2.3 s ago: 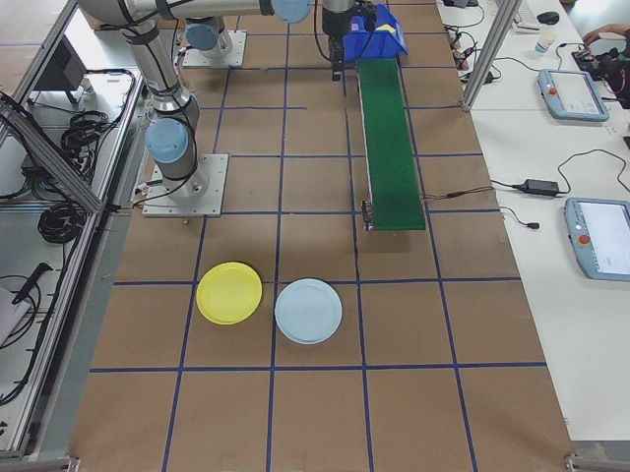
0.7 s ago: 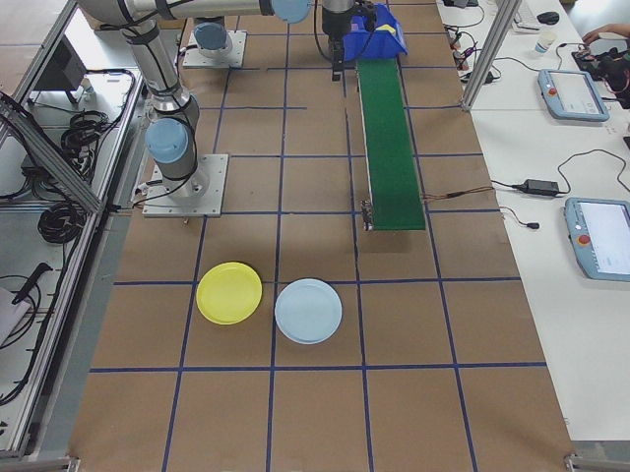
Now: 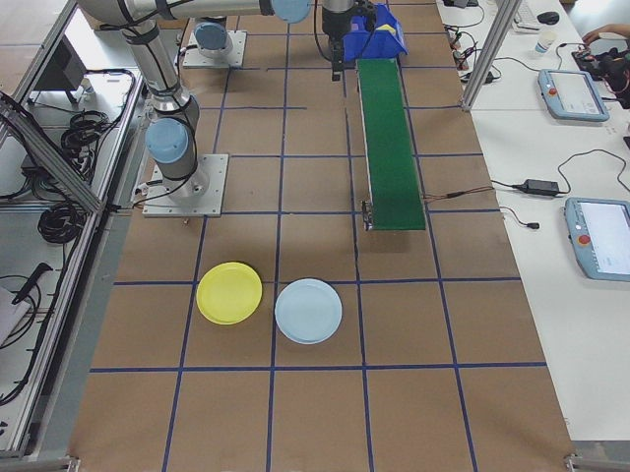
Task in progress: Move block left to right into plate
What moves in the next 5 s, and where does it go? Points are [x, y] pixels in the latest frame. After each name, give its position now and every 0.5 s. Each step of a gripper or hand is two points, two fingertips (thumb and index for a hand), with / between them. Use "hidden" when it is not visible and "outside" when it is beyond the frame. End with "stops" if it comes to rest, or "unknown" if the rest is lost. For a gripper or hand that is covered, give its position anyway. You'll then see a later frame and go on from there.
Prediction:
purple block: hidden hidden hidden hidden hidden [383, 11] [384, 30] [385, 48] [384, 58] [384, 65] hidden
left gripper: [336, 81]/[336, 75] [336, 81]/[336, 75] [336, 81]/[336, 75] [336, 81]/[336, 75] [336, 81]/[336, 75] [337, 82]/[337, 76] [339, 86]/[339, 80] [341, 91]/[341, 84] [341, 94]/[342, 87] [346, 101]/[347, 94] [363, 123]/[364, 115]
right gripper: outside outside outside outside outside [377, 14]/[377, 5] [378, 33]/[378, 23] [379, 49]/[379, 39] [378, 48]/[378, 39] [378, 45]/[378, 37] [380, 38]/[380, 29]

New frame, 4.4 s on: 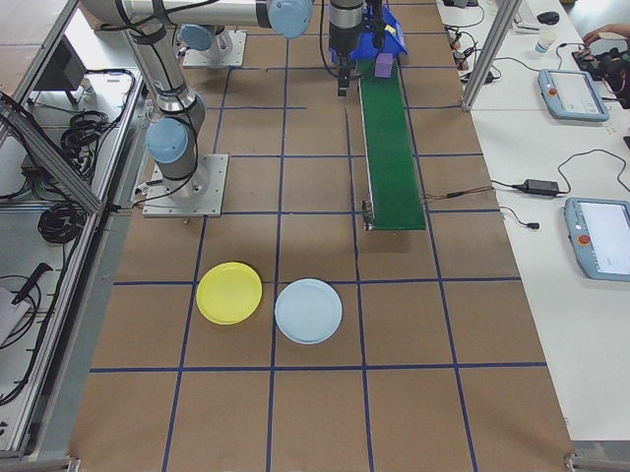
purple block: [384, 65] hidden hidden hidden [388, 86] [389, 92] [390, 96] hidden hidden hidden hidden
left gripper: [342, 96]/[343, 89] [359, 118]/[360, 110] [376, 139]/[377, 130] [392, 159]/[393, 150] [404, 177]/[403, 165] stops
right gripper: [378, 47]/[378, 38] [380, 40]/[379, 31] [381, 32]/[381, 24] [382, 26]/[381, 18] [377, 26]/[376, 18] [373, 24]/[373, 16] [372, 24]/[373, 17] [376, 27]/[378, 19] stops

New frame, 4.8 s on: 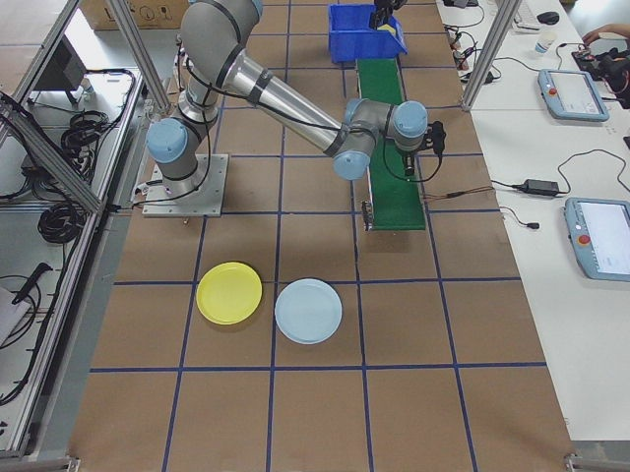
purple block: hidden hidden [394, 145] [395, 151] [396, 159] [396, 166] [377, 188] [347, 218] [319, 249] [312, 274] [304, 298]
yellow block: [386, 32] [387, 27] [388, 21] [387, 13] [386, 12] [386, 27] [384, 40] [381, 53] [378, 65] [379, 71] [380, 76]
left gripper: [409, 177]/[408, 165] [407, 176]/[406, 164] [405, 175]/[404, 163] [404, 176]/[403, 162] [402, 177]/[401, 163] [400, 180]/[400, 165] [381, 200]/[381, 186] [351, 231]/[351, 217] [324, 261]/[324, 246] [319, 280]/[320, 265] [315, 299]/[317, 284]
right gripper: [374, 30]/[379, 25] [376, 26]/[380, 19] [378, 22]/[381, 14] [378, 14]/[380, 7] [378, 13]/[379, 6] [377, 29]/[378, 20] [376, 34]/[377, 26] [373, 34]/[375, 26] [371, 34]/[373, 27] outside outside
operator's hand: [593, 41]/[584, 43] [593, 41]/[584, 43] [593, 41]/[584, 43] [593, 41]/[584, 43] [593, 41]/[584, 43] [593, 41]/[584, 43] [600, 35]/[592, 36] [612, 26]/[605, 24] [623, 17]/[617, 13] outside outside

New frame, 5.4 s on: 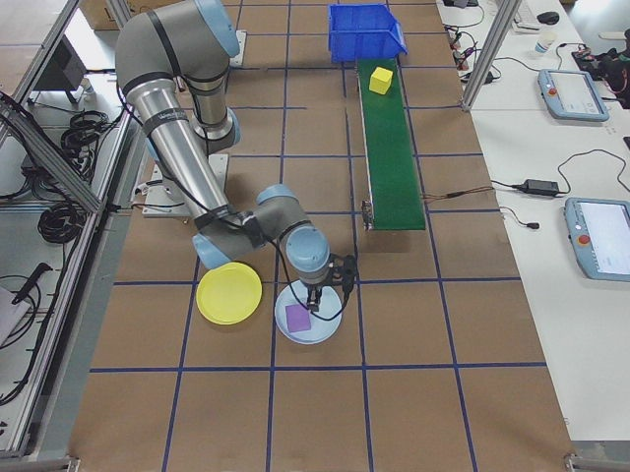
yellow block: [381, 81] [382, 86] [382, 92] [384, 98] [385, 104] [386, 109] [387, 115] hidden hidden hidden hidden
left gripper: [312, 313]/[315, 298] [345, 255]/[349, 241] [372, 209]/[377, 196] [388, 190]/[392, 177] [391, 187]/[394, 174] [392, 186]/[395, 172] stops

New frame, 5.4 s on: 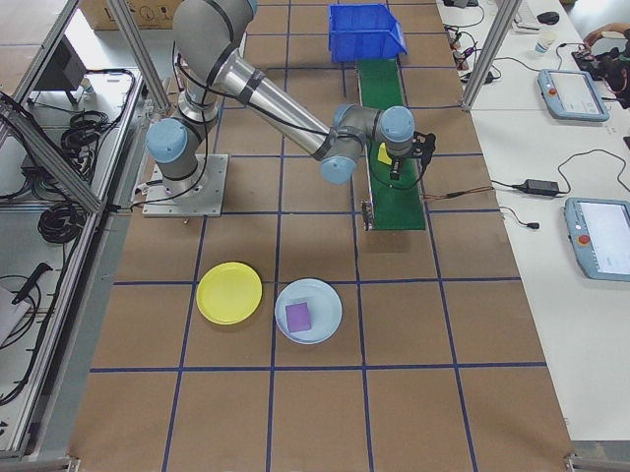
yellow block: [389, 153] [389, 160] [390, 167] [387, 174] [371, 183] [329, 216] [287, 249] [244, 282] stops
left gripper: [394, 181]/[397, 167] [394, 182]/[397, 168] [394, 184]/[397, 169] [393, 186]/[394, 171] [378, 194]/[378, 179] [328, 231]/[330, 216] [279, 267]/[282, 253] [229, 303]/[235, 290] [261, 272]/[265, 260] [298, 226]/[301, 216] [330, 149]/[333, 141]

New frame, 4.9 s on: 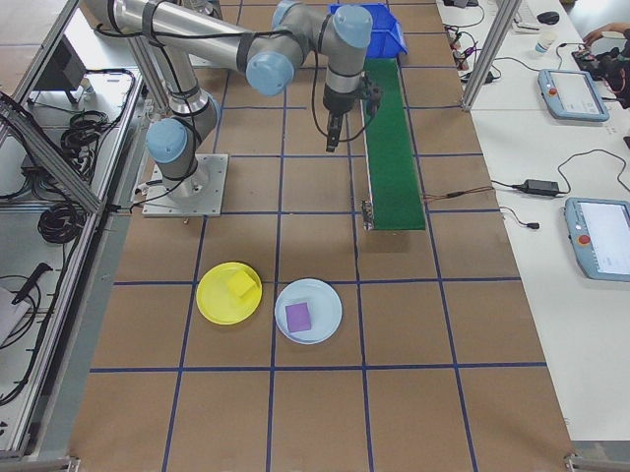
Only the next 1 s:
left gripper: [330, 152]/[333, 145] [336, 117]/[338, 110] [341, 92]/[342, 86]

